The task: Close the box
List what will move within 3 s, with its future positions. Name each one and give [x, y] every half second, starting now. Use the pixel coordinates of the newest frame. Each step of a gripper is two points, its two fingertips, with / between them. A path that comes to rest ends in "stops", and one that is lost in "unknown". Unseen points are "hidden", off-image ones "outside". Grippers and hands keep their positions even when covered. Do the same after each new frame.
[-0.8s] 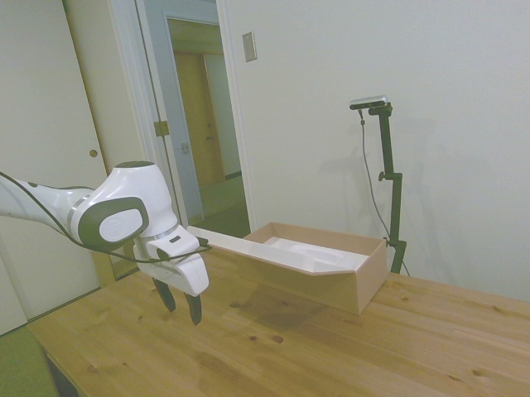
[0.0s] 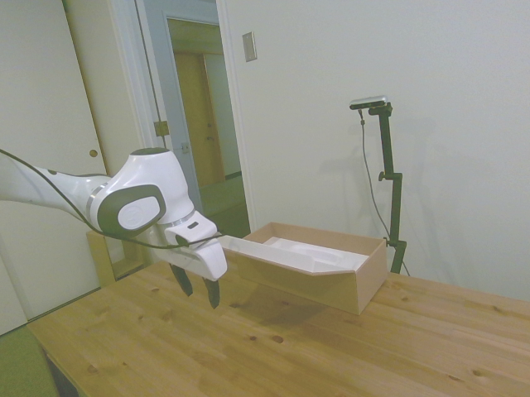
brown cardboard box with hinged lid: [301, 264] [301, 259] [301, 254] [301, 249] [304, 246] [308, 250] [313, 260]
gripper: [217, 300]/[194, 289] [250, 269]/[224, 261] [266, 235]/[240, 229] [280, 216]/[254, 212] [289, 197]/[263, 196] [303, 194]/[276, 194] [298, 207]/[272, 206]

